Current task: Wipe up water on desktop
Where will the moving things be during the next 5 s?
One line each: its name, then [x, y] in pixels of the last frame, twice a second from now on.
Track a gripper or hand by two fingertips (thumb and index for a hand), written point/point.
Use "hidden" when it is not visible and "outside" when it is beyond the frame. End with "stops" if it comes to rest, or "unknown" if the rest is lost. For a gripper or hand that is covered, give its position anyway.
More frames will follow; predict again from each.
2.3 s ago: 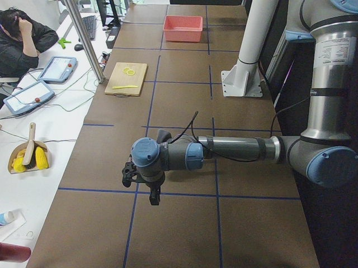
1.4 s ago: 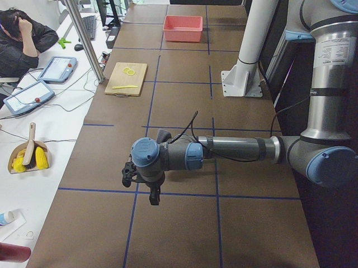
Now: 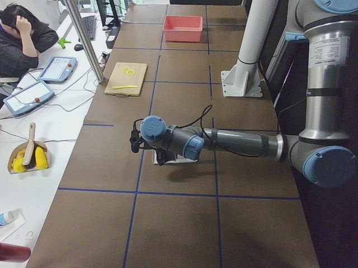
robot's left gripper: [162, 157]/[162, 138] [163, 158]/[162, 140] [163, 158]/[162, 140] [163, 155]/[162, 138] [164, 153]/[163, 137] [164, 150]/[163, 140] [164, 149]/[163, 142] [163, 144]/[163, 140] [163, 139]/[163, 138] [164, 125]/[164, 124] [153, 101]/[153, 101]
robot's right gripper: outside outside outside outside outside outside outside outside outside outside [171, 2]/outside

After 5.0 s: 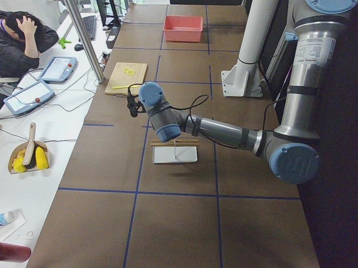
dark gray cloth: hidden hidden hidden hidden hidden [168, 69] [174, 65] [179, 62] [182, 60] stops
person's hand: [18, 26]/[16, 19] [20, 25]/[20, 18] [22, 24]/[24, 17] stops
robot's left gripper: [153, 102]/[153, 102] [147, 88]/[147, 88] [145, 84]/[145, 84] [149, 76]/[149, 75] [159, 68]/[159, 67] [170, 64]/[170, 63] [176, 59]/[176, 59] [182, 57]/[182, 56] stops
robot's right gripper: [171, 1]/outside [167, 6]/[164, 4] [158, 18]/[155, 16] [167, 36]/[161, 33] [179, 45]/[171, 43] [183, 48]/[175, 46] [187, 49]/[177, 48] [188, 50]/[179, 49] [190, 53]/[181, 51] [189, 54]/[183, 53] [186, 54]/[185, 54]

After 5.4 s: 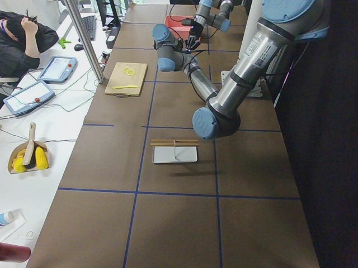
dark gray cloth: [183, 60] [184, 60] [184, 59] [182, 55] [181, 50] [184, 48] [191, 49] [196, 54] [191, 57] [176, 52] [170, 51]
robot's left gripper: [182, 56]/[183, 55] [181, 59]/[184, 48] [180, 61]/[184, 46] [175, 62]/[178, 47] [161, 65]/[163, 49] [145, 79]/[147, 62] [141, 106]/[145, 90] [144, 121]/[148, 104] [145, 122]/[149, 106] [146, 124]/[150, 107] [147, 125]/[151, 108]
robot's right gripper: [186, 54]/[185, 54] [185, 54]/[185, 54] [186, 53]/[185, 53] [184, 45]/[184, 45] [181, 41]/[181, 41] [182, 39]/[182, 39] [193, 39]/[193, 39] [198, 48]/[198, 48] [184, 52]/[184, 52] [170, 46]/[170, 46] [165, 42]/[165, 42]

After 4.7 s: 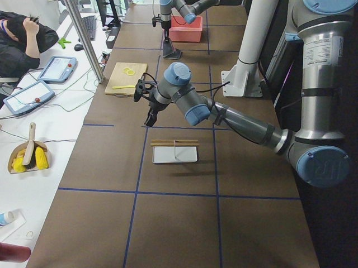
dark gray cloth: [171, 50] [170, 51] [180, 57] [187, 60] [186, 60] [185, 59] [174, 50] [164, 41] [169, 28] [176, 15] [181, 10]
robot's left gripper: [146, 124]/[150, 107] [147, 126]/[151, 109] [147, 127]/[151, 110] [146, 127]/[150, 110] [146, 127]/[150, 110] [146, 127]/[150, 110] [147, 126]/[151, 110] [147, 129]/[151, 112] [148, 133]/[152, 116] [143, 160]/[148, 142] [149, 187]/[155, 168]
robot's right gripper: [166, 43]/[166, 43] [167, 45]/[167, 45] [178, 52]/[178, 52] [196, 59]/[196, 59] [198, 60]/[198, 60] [183, 55]/[184, 55] [172, 47]/[172, 47] [164, 33]/[164, 33] [167, 13]/[167, 13] outside outside

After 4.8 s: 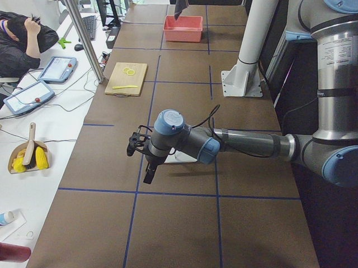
dark gray cloth: [181, 7] [182, 17] [183, 27] stops
robot's left gripper: [146, 181]/[152, 162] [153, 196]/[158, 176] [155, 198]/[159, 178] [155, 198]/[159, 178] [160, 194]/[163, 174] [167, 200]/[170, 180] [167, 207]/[171, 187] [166, 213]/[170, 192] [164, 211]/[168, 190] [164, 208]/[167, 187] [163, 204]/[165, 183]
robot's right gripper: outside [186, 2]/[186, 2] [184, 9]/[184, 8] [181, 9]/[179, 4] [179, 3]/outside outside outside outside [178, 2]/outside stops

